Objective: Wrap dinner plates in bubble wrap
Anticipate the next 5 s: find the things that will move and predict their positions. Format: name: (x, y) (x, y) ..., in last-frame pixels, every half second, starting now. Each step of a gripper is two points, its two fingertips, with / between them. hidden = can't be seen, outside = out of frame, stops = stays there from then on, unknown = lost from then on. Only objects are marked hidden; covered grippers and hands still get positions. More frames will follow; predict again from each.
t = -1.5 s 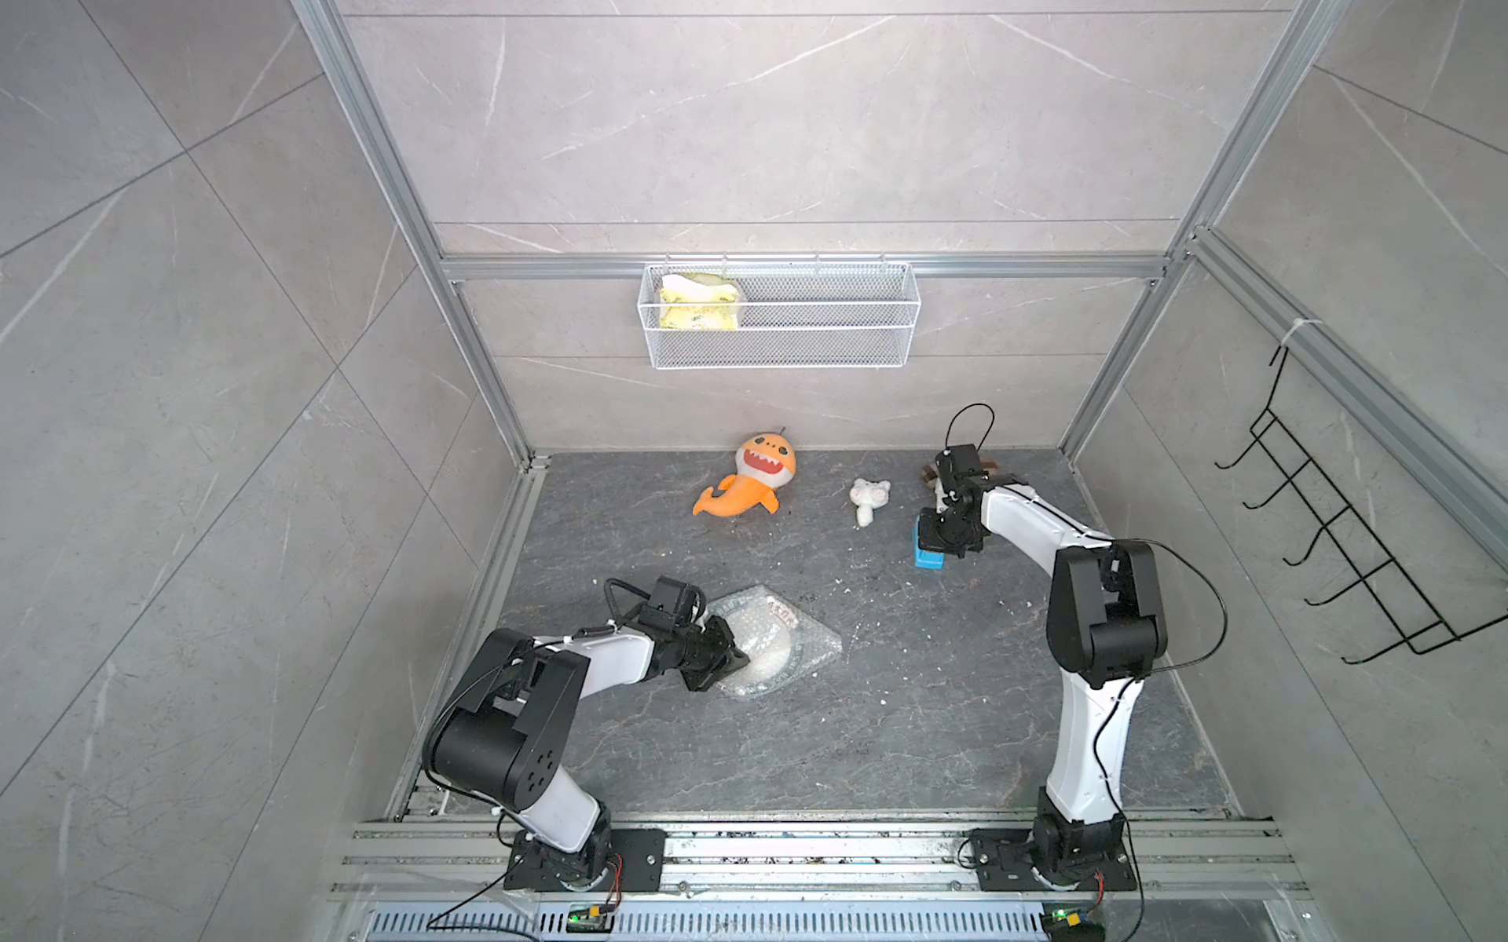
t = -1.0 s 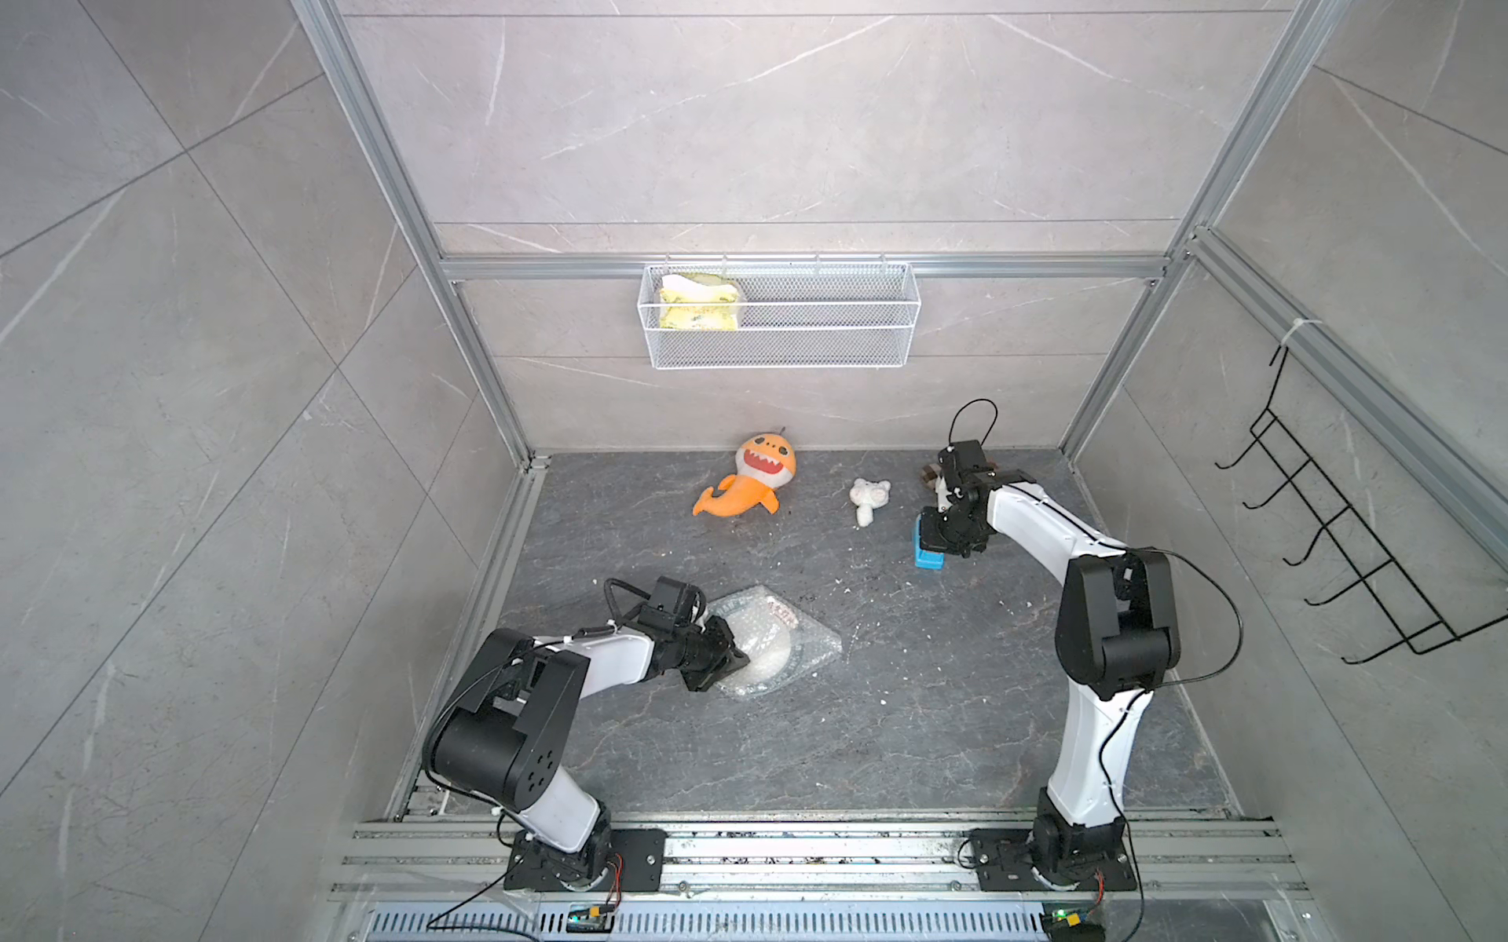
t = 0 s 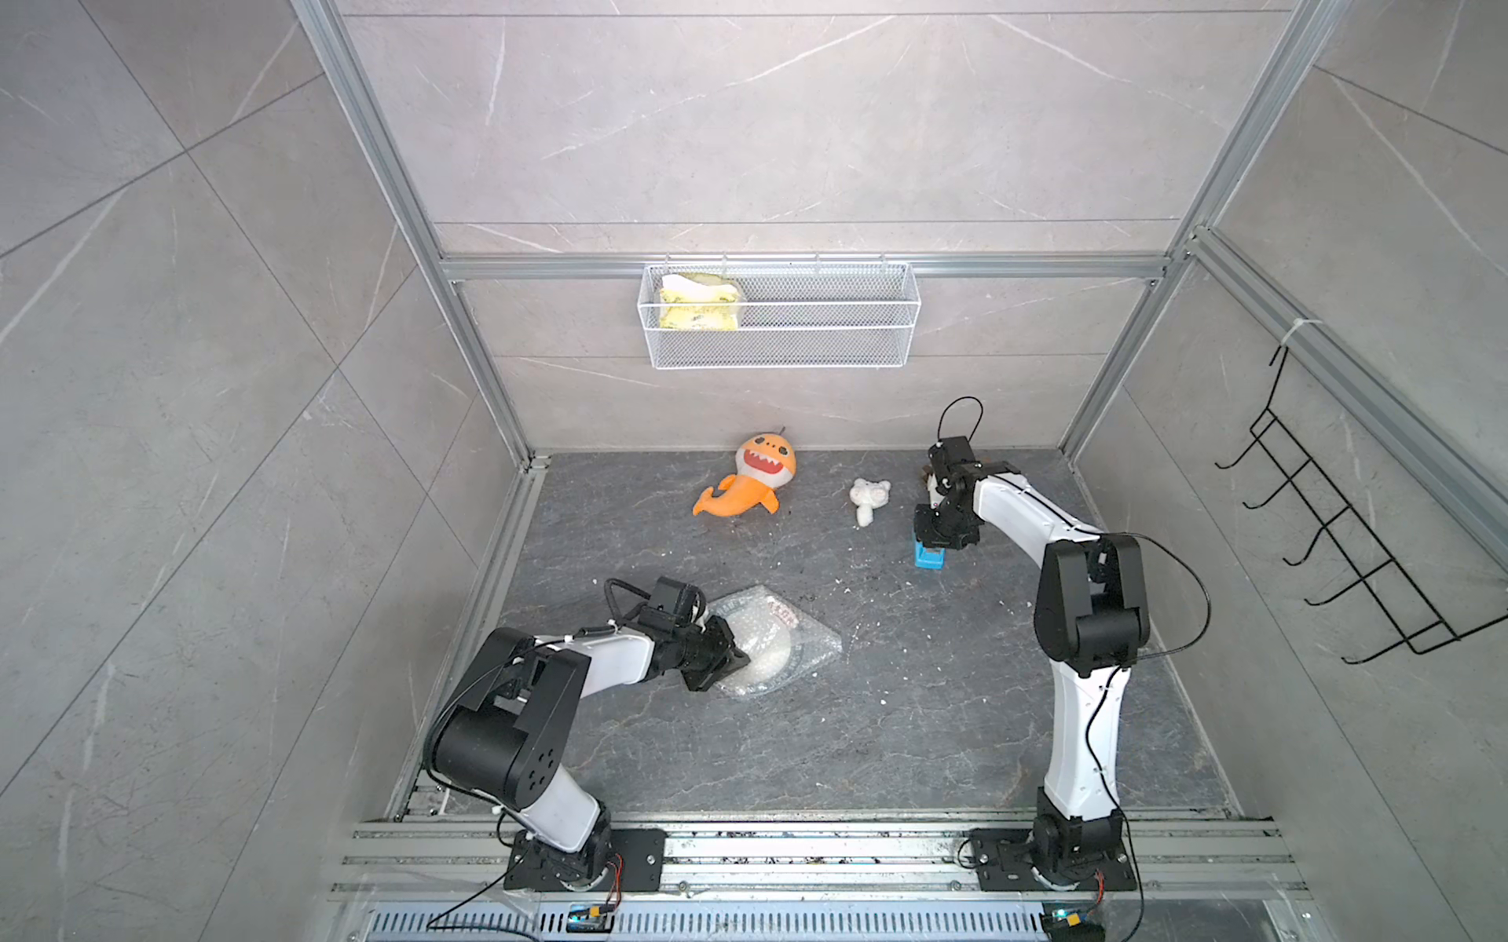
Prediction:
robot's right gripper: (925, 542)/(938, 543) (933, 544)/(941, 544) (934, 544)/(935, 545) (936, 543)/(937, 543) (932, 553)/(948, 555) (926, 534)/(942, 535) (932, 544)/(939, 544) (933, 545)/(933, 545) (937, 537)/(938, 537) (937, 549)/(937, 549) (943, 568)/(943, 568)

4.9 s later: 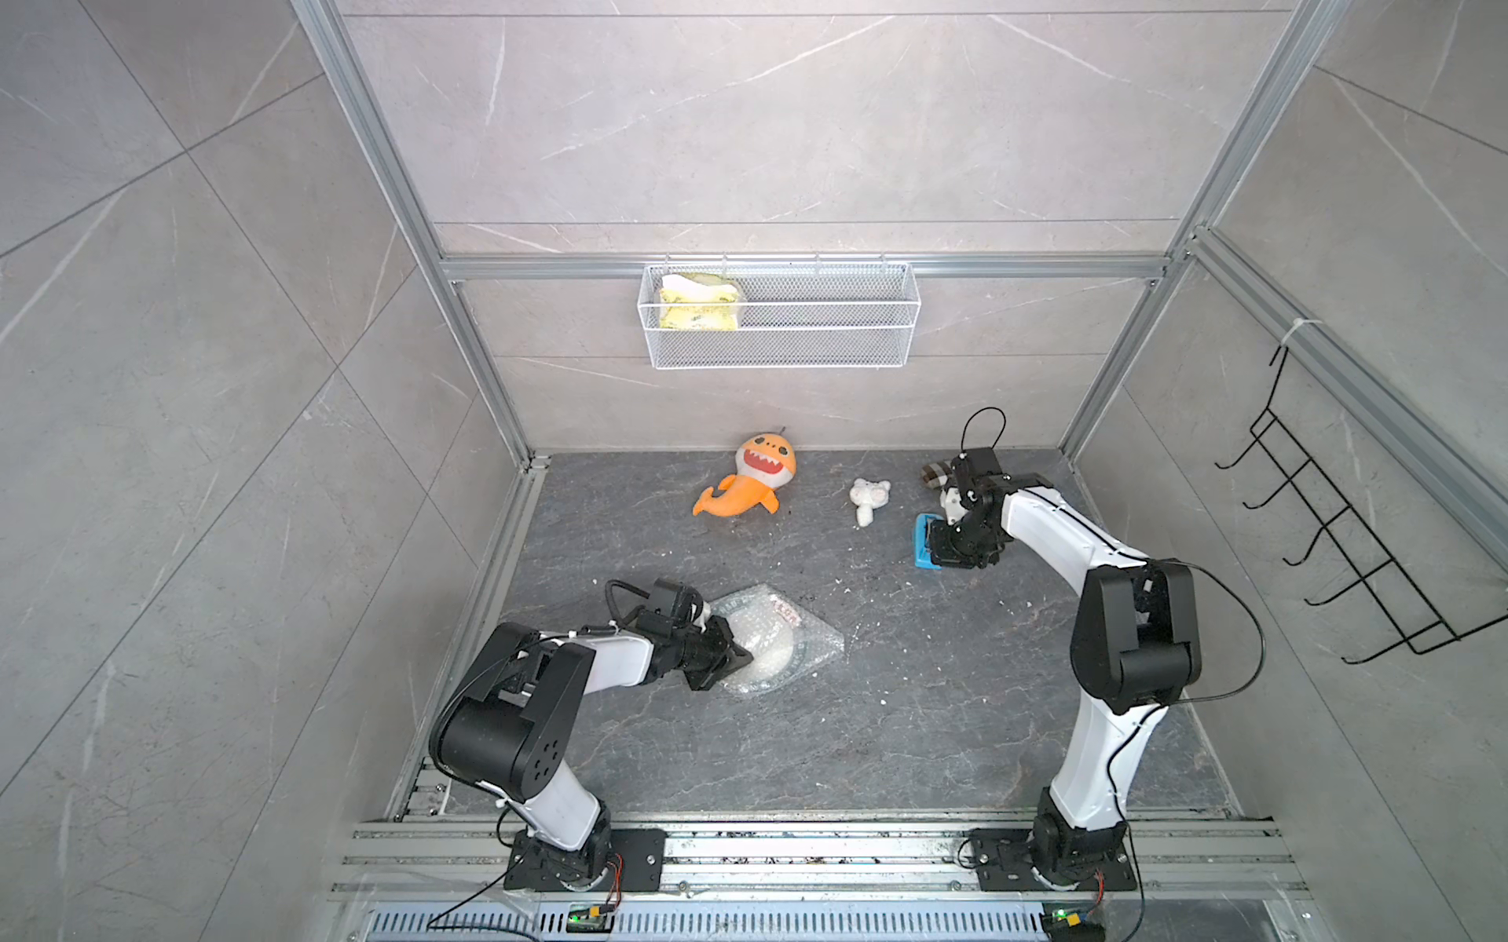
robot's right gripper: (941, 562)/(942, 562) (949, 592)/(949, 592) (929, 609)/(929, 610) (941, 620)/(941, 620) (963, 633)/(963, 633) (945, 621)/(946, 621) (828, 613)/(828, 613) (753, 628)/(753, 627) (779, 652)/(779, 652) (795, 662)/(795, 662) (796, 665)/(804, 661)

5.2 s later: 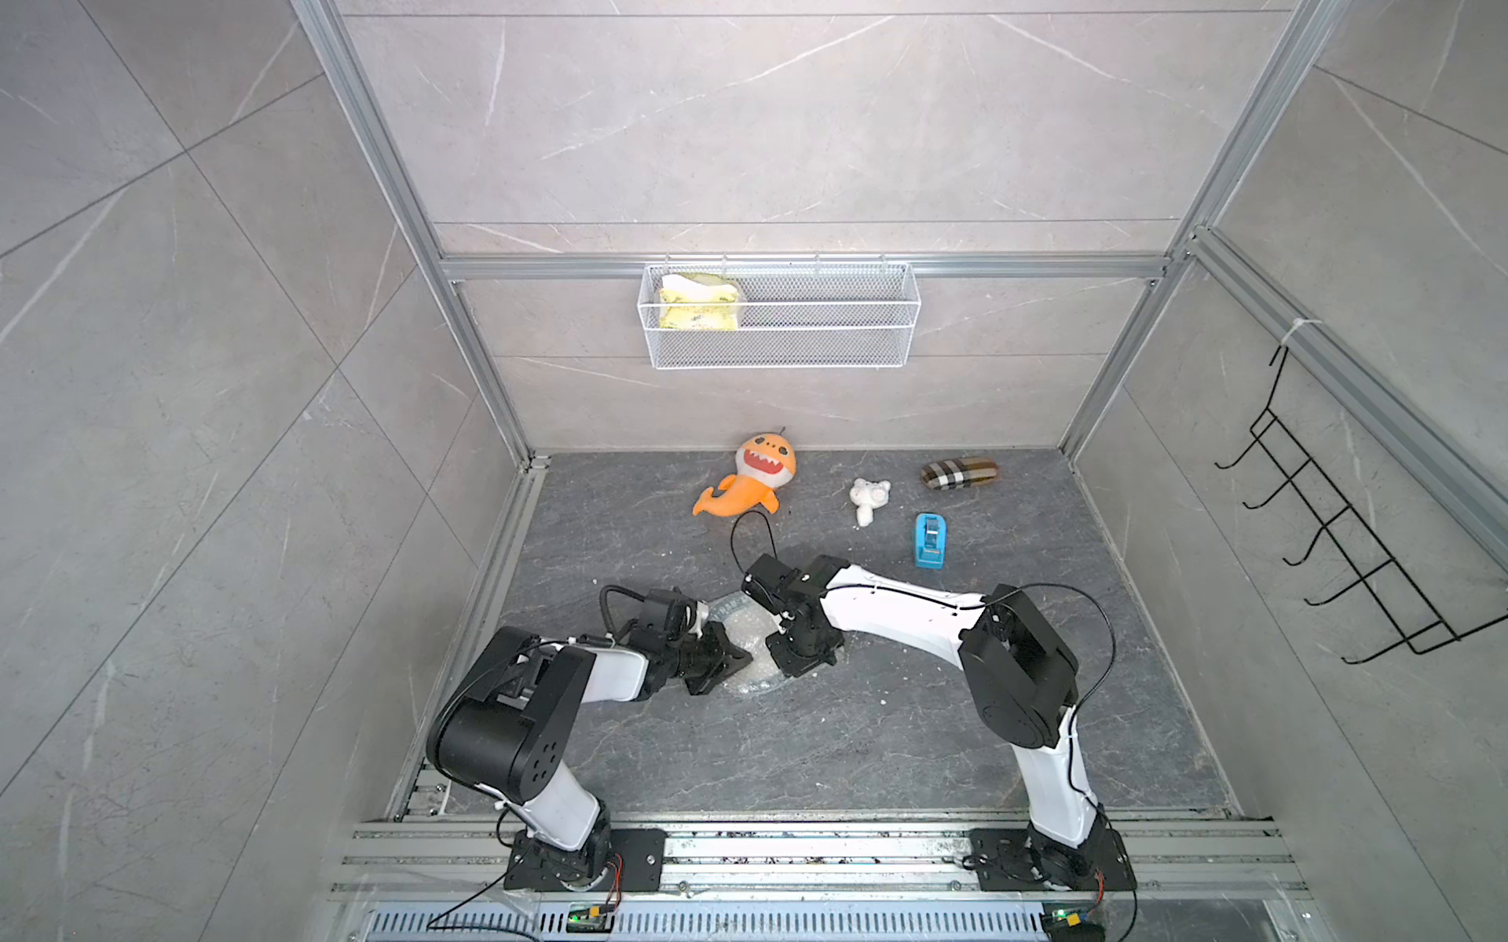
robot's left gripper: (749, 661)/(749, 661) (749, 661)/(749, 661) (749, 661)/(749, 661) (747, 662)/(747, 662) (736, 670)/(739, 667) (730, 669)/(734, 663) (731, 667)/(738, 655) (730, 665)/(735, 656) (715, 647)/(719, 637) (760, 633)/(761, 630) (760, 643)/(761, 641)

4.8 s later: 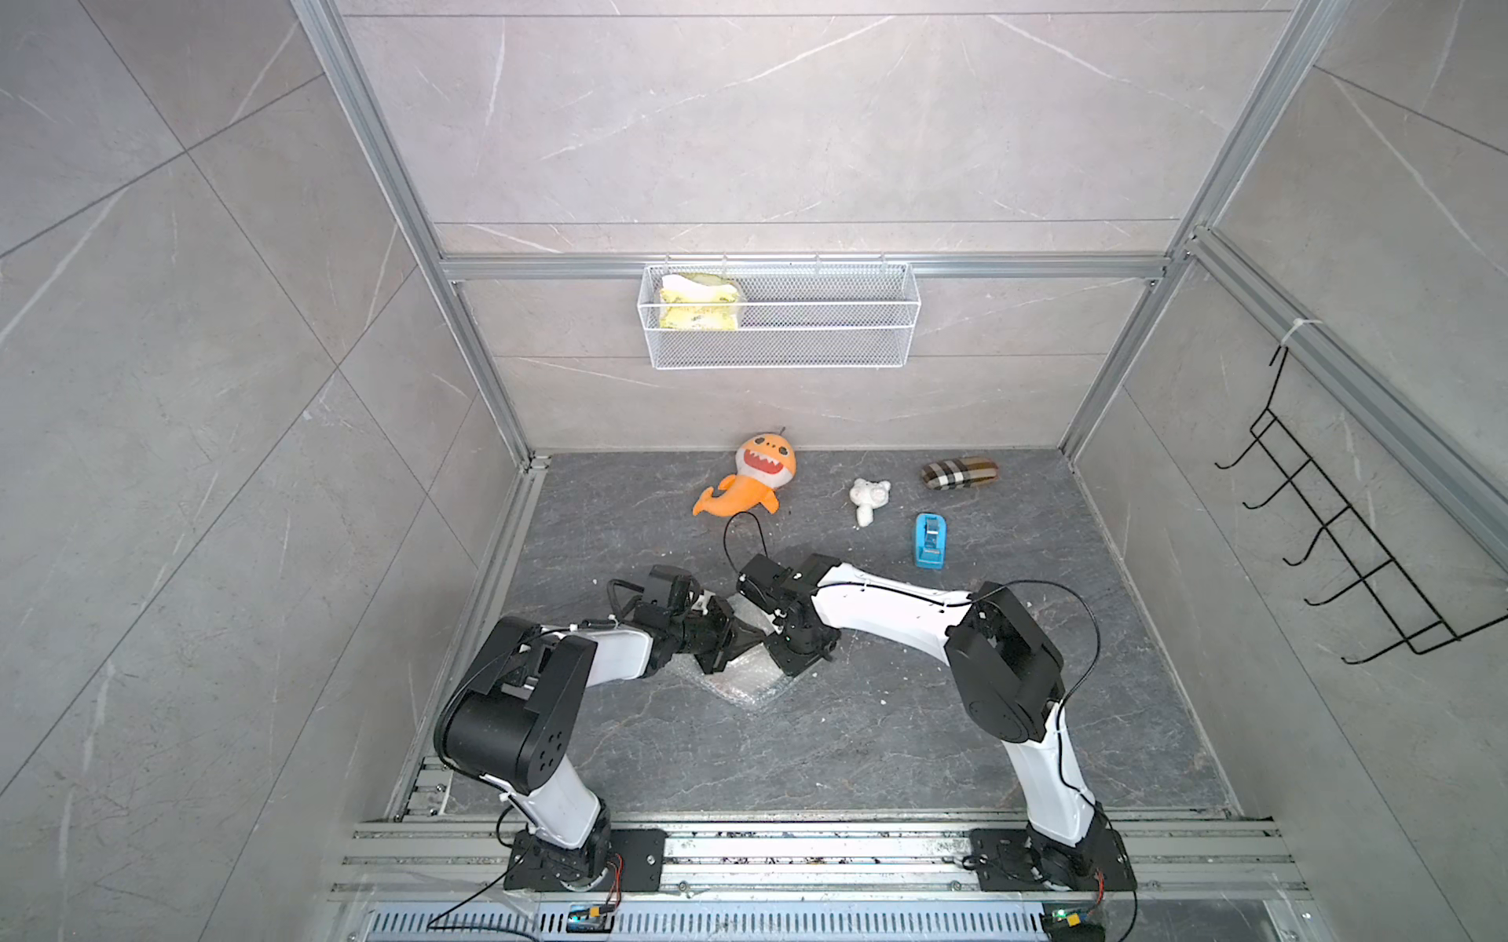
robot's right gripper: (792, 666)/(810, 654) (792, 665)/(809, 652) (795, 666)/(812, 653) (804, 681)/(823, 667) (822, 689)/(842, 675) (766, 642)/(767, 642) (769, 663)/(770, 663) (779, 673)/(779, 672) (767, 647)/(767, 647) (773, 664)/(773, 664) (781, 668)/(781, 668)

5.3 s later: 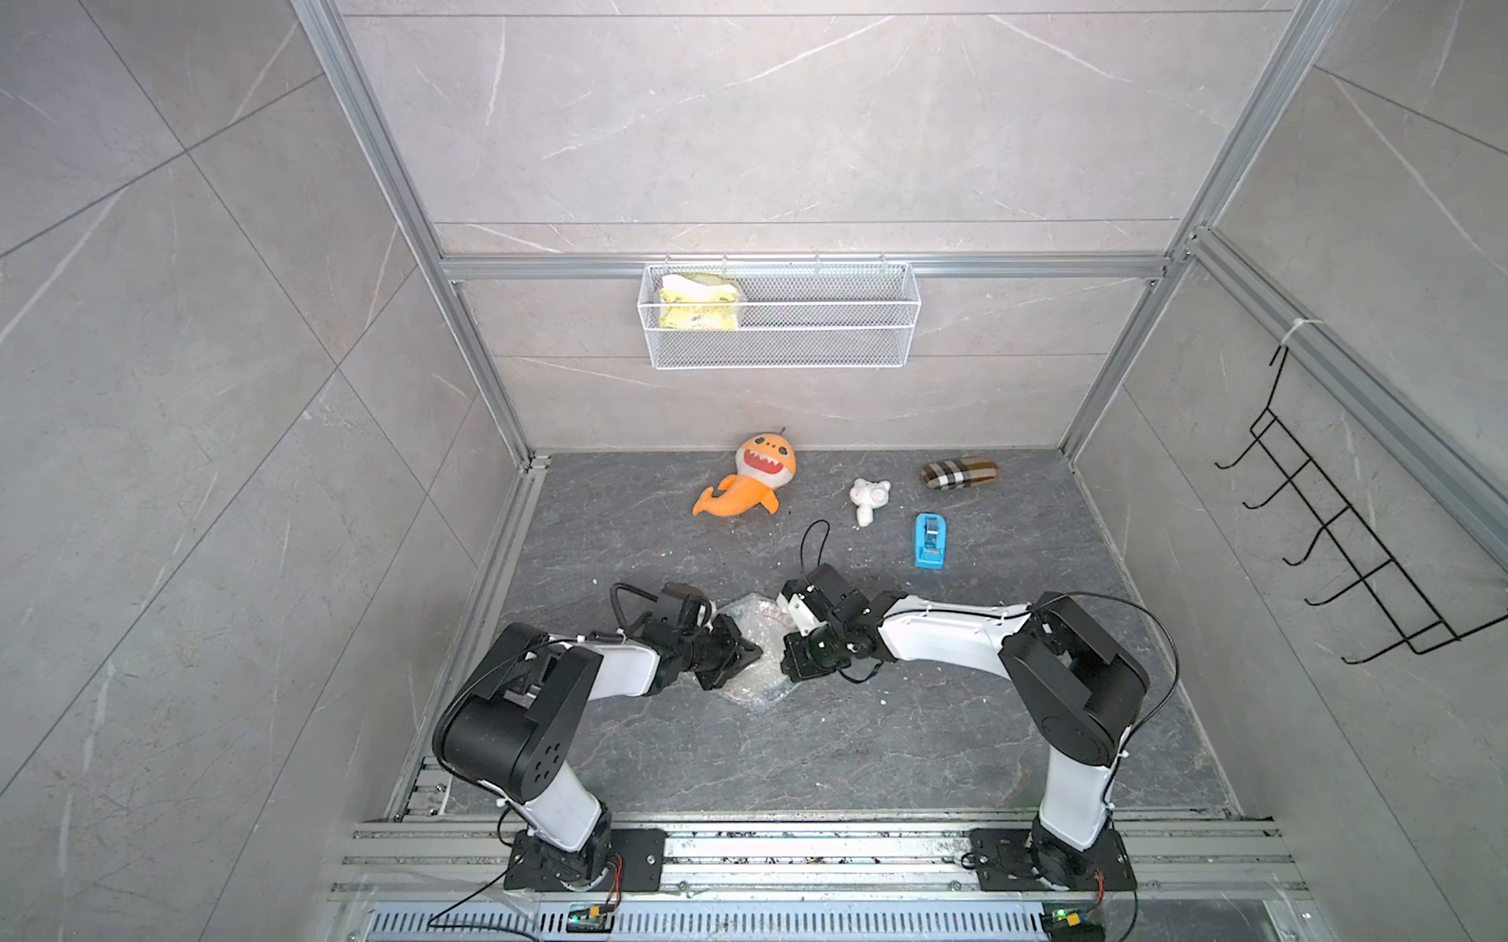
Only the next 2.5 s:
robot's left gripper: (758, 654)/(760, 652) (749, 647)/(752, 643) (647, 605)/(664, 586) (571, 608)/(620, 593) stops
robot's right gripper: (786, 670)/(786, 670) (805, 659)/(807, 658) (873, 596)/(900, 594) (967, 593)/(1028, 602) (971, 581)/(1031, 591) (957, 578)/(1014, 582)

